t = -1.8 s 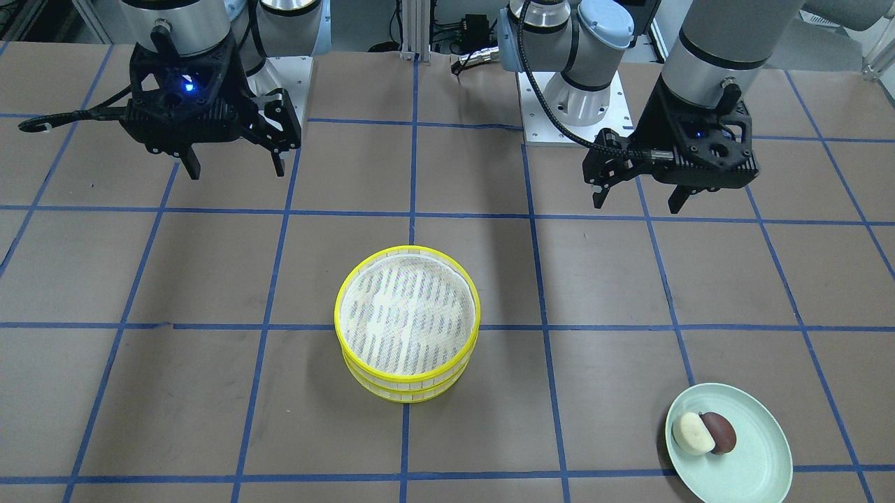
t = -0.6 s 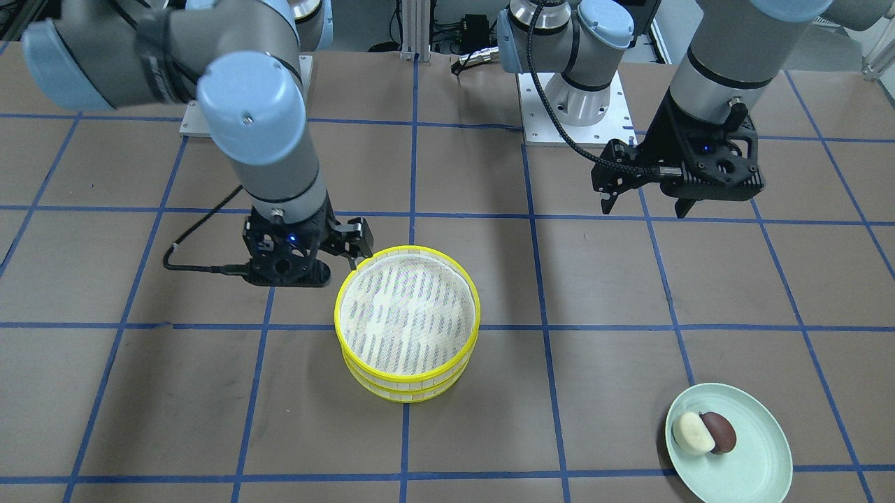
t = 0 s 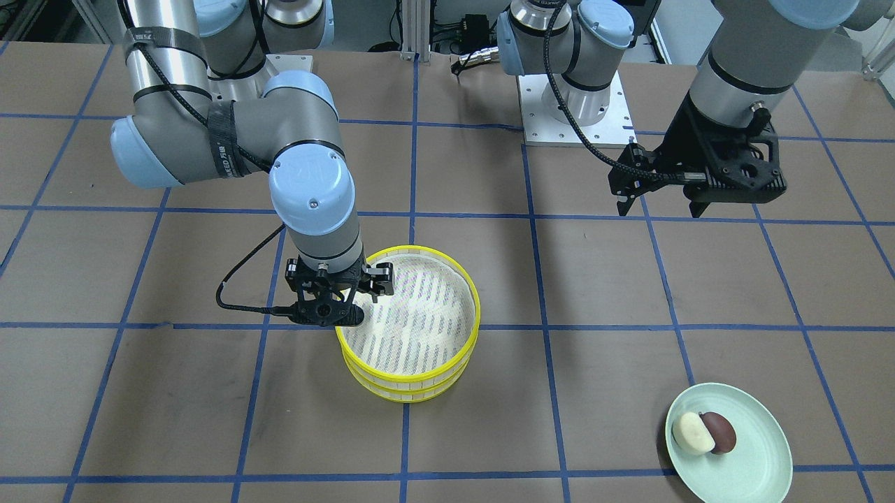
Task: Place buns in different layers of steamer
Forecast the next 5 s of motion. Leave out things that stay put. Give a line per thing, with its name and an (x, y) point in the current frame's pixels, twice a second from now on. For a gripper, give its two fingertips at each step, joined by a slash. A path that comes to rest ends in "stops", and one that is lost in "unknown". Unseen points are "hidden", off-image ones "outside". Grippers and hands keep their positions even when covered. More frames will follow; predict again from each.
yellow-rimmed steamer layer: (407, 319) (395, 305) (383, 292) (262, 267) (226, 259) (200, 254) (199, 256) (198, 258) (197, 261) (197, 265) (198, 271)
white bun: (692, 433) (692, 433) (692, 433) (692, 433) (692, 433) (693, 433) (696, 433) (699, 433) (677, 426) (557, 394) hidden
robot's left gripper: (690, 216)/(624, 214) (722, 244)/(658, 243) (752, 348)/(686, 340) (746, 417)/(686, 389) (725, 441)/(674, 404) (715, 450)/(668, 410) (699, 444)/(673, 421) (698, 435)/(690, 428) (694, 427)/(688, 424) (568, 397)/(561, 396) (444, 346)/(438, 345)
robot's right gripper: (373, 297)/(323, 295) (344, 298)/(337, 298) (282, 276)/(276, 276) (157, 256)/(151, 256) (130, 249)/(123, 248) (119, 249)/(113, 249) (118, 252)/(112, 252) (120, 253)/(114, 253) (117, 261)/(111, 261) (119, 263)/(112, 263) (125, 266)/(118, 266)

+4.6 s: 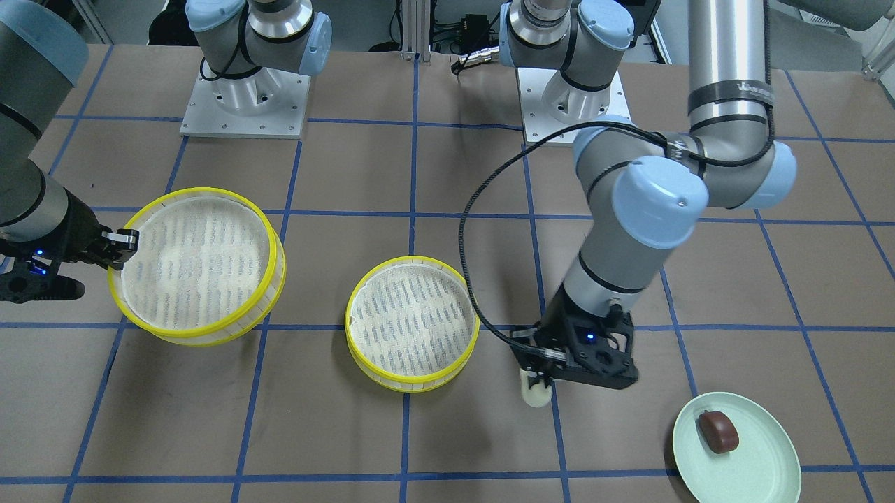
yellow-rimmed steamer layer: (197, 265) (199, 272) (200, 279) (213, 285) (269, 289) (334, 292) (408, 296) (411, 307) stops
white bun: (536, 388) hidden hidden hidden (404, 317) hidden hidden hidden hidden hidden hidden
brown bun: (717, 432) (717, 432) (717, 432) (717, 432) (717, 432) (717, 432) (717, 432) (719, 432) (723, 434) (681, 426) (636, 416)
robot's left gripper: (540, 387)/(533, 386) (430, 339)/(424, 338) (418, 322)/(394, 320) (455, 319)/(402, 316) (569, 344)/(513, 341) (706, 362)/(653, 372) (757, 402)/(709, 420) (746, 424)/(702, 443) (729, 430)/(700, 443) (731, 437)/(723, 441) (690, 430)/(684, 435)
robot's right gripper: (119, 263)/(113, 263) (125, 267)/(119, 267) (126, 274)/(120, 274) (124, 283)/(118, 283) (178, 285)/(171, 284) (306, 269)/(300, 268) (349, 278)/(344, 278) (341, 291)/(335, 290) (341, 299)/(336, 298) (343, 290)/(298, 283) (318, 182)/(246, 170)

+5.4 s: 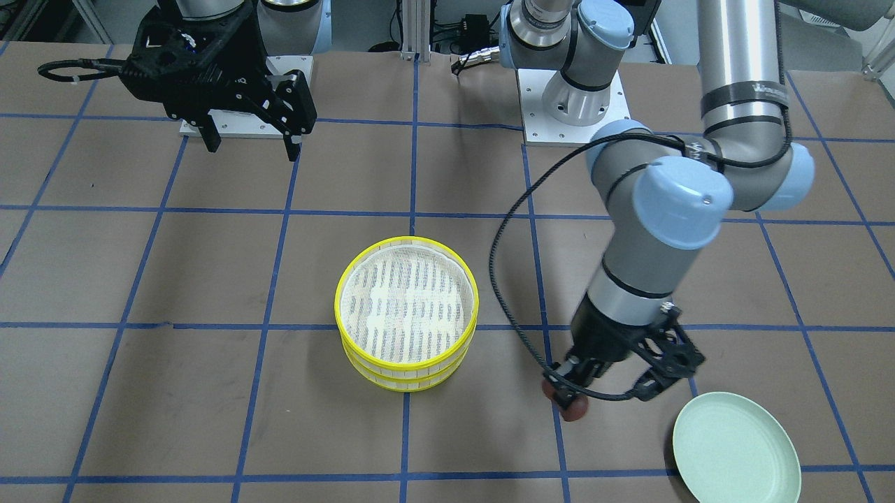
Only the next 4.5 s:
brown bun: (568, 400) (473, 358) (405, 333) (390, 341) stops
robot's left gripper: (569, 401)/(564, 405) (434, 348)/(428, 351) (411, 320)/(392, 328) (432, 309)/(382, 330) (539, 335)/(483, 347) (651, 304)/(592, 307) (687, 230)/(621, 230) (687, 183)/(617, 179) (671, 142)/(603, 135) (664, 144)/(598, 137)
robot's right gripper: (294, 162)/(221, 152) (279, 159)/(202, 158) (277, 156)/(199, 156) stops

